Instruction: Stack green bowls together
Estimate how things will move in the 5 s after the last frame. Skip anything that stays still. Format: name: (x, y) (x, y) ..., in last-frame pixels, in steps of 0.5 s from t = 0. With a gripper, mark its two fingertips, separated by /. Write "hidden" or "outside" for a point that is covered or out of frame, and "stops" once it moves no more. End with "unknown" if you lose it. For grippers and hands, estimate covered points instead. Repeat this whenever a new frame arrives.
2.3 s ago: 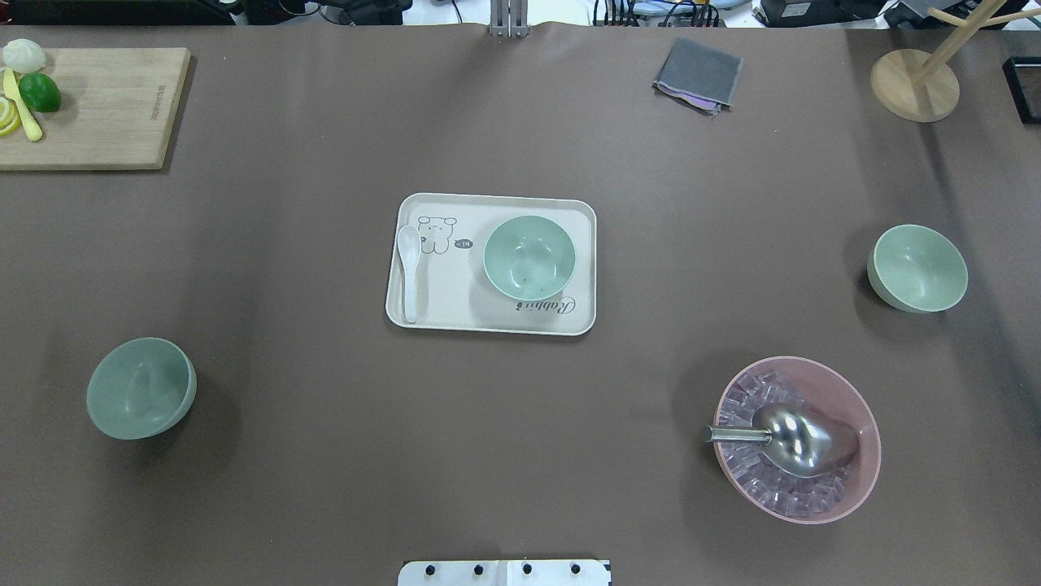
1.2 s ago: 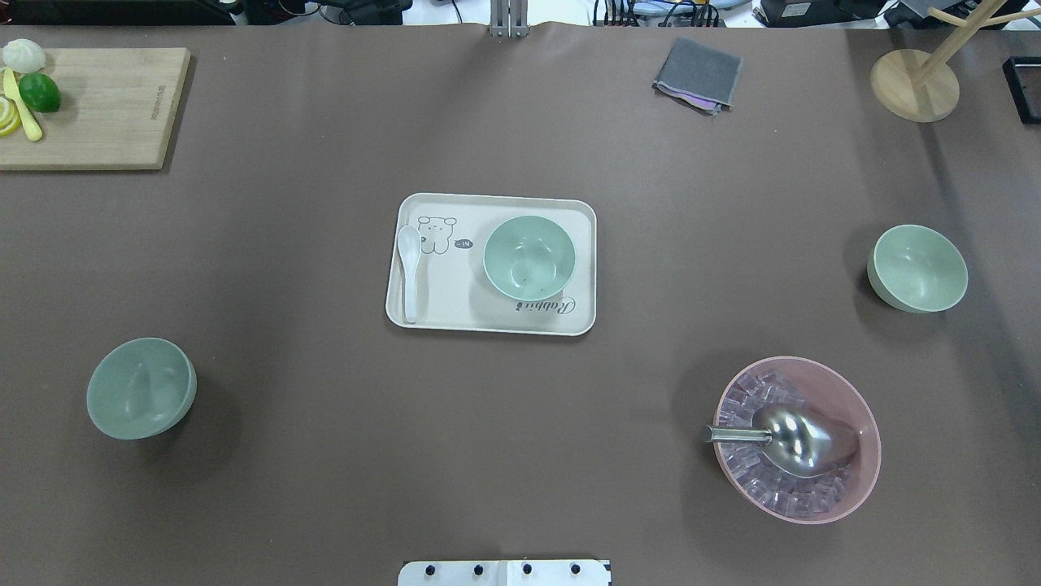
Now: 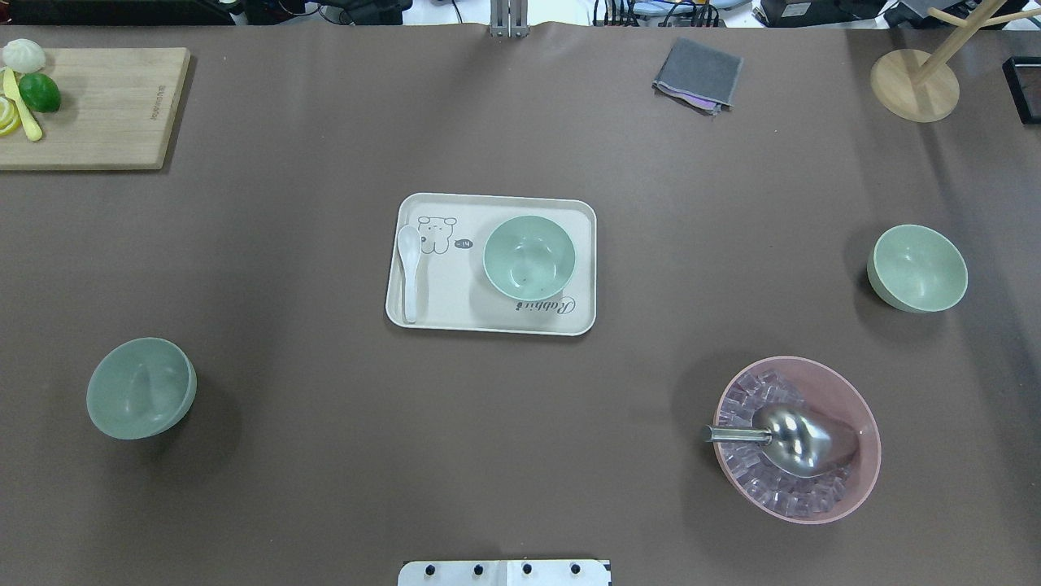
green bowl: (917, 269) (917, 269) (917, 269) (917, 269) (917, 269) (897, 248) (843, 195) (763, 151) (675, 144) (612, 167) (562, 189)
green bowl: (141, 389) (141, 389) (141, 389) (141, 389) (141, 389) (141, 389) (141, 389) (141, 389) (141, 389) (150, 388) (163, 386)
robot's left gripper: outside outside outside outside outside outside outside/(4, 237) (36, 309)/(90, 312) (68, 359)/(116, 367) (96, 380)/(113, 383) (118, 378)/(120, 379)
robot's right gripper: outside (1035, 237)/outside (968, 246)/(1022, 241) (942, 249)/(993, 243) (931, 257)/(976, 252) (939, 258)/(944, 258) (890, 214)/(893, 214) (798, 152)/(801, 153) (709, 163)/(712, 165) (651, 184)/(654, 186) (605, 207)/(608, 209)

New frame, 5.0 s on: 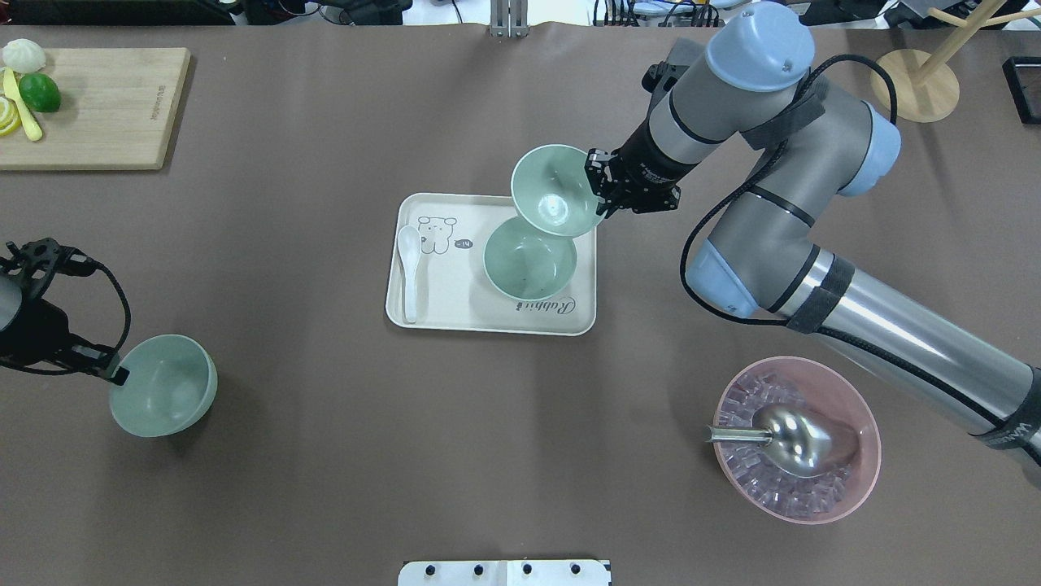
green bowl: (558, 190) (528, 213) (522, 237) (527, 246) (532, 254) stops
green bowl: (164, 386) (221, 359) (258, 333) (358, 266) (460, 198) (521, 221) (535, 223) (536, 228) (535, 238) (534, 247) (534, 247)
robot's left gripper: (122, 377)/(124, 378) (179, 358)/(181, 359) (218, 332)/(220, 332) (321, 263)/(323, 262) (413, 213)/(415, 212) (478, 239)/(480, 239) (488, 241)/(490, 241) (488, 240)/(505, 234) (444, 220)/(501, 200) (283, 185)/(342, 172) (79, 155)/(139, 169)
robot's right gripper: (601, 210)/(604, 211) (569, 233)/(572, 234) (565, 247)/(568, 249) (572, 235)/(615, 254) (678, 188)/(734, 214) (784, 192)/(840, 207) (813, 197)/(868, 210) (814, 195)/(869, 208) (826, 187)/(882, 201) (907, 182)/(963, 189) (1009, 194)/outside

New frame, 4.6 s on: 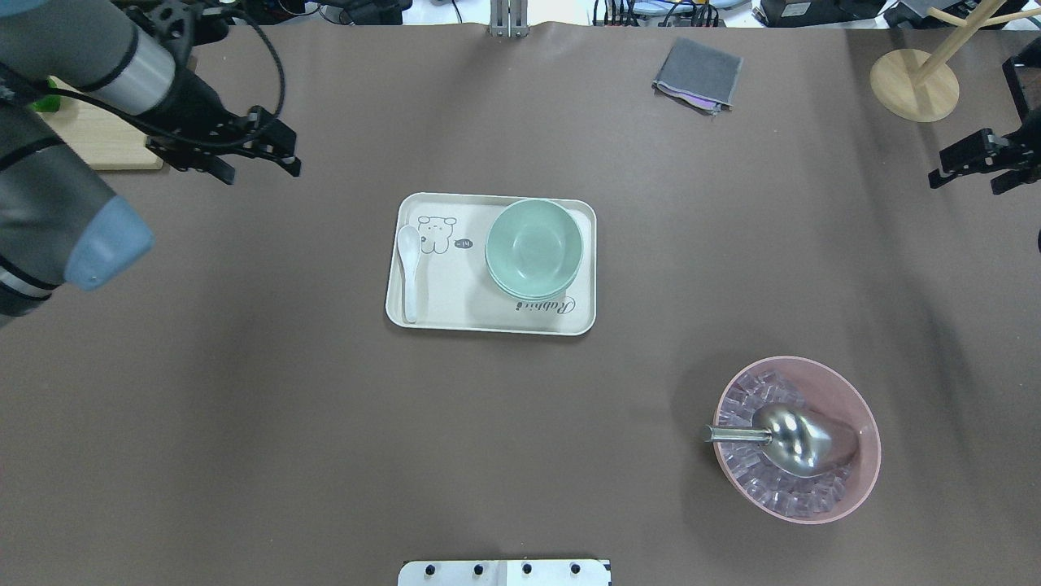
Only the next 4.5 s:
robot's left gripper: (238, 177)/(298, 171) (28, 151)/(87, 170) outside outside outside stops
robot's right gripper: (932, 183)/(990, 188) (1025, 198)/outside outside outside outside outside stops

